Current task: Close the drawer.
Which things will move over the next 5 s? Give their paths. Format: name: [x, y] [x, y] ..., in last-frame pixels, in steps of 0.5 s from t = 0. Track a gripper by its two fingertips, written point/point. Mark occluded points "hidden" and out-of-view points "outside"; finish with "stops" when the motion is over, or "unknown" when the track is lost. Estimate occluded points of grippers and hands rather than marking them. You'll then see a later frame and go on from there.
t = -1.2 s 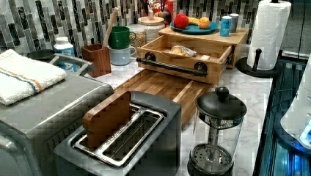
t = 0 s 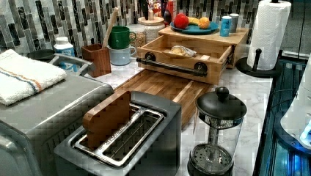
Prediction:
wooden drawer with black handle: [184, 59] [184, 59] [184, 59] [184, 59] [184, 59] [184, 59] [184, 59] [186, 58] [190, 55] [195, 51] [196, 50]
black robot gripper: [146, 20]/[162, 17] [145, 30]/[154, 26] [140, 42]/[142, 40] [144, 61]/[146, 58] [155, 80]/[157, 78] [155, 77]/[157, 75] [155, 74]/[157, 71] [163, 71]/[164, 69] [173, 68]/[174, 66] [179, 63]/[180, 61] [181, 61]/[182, 59]

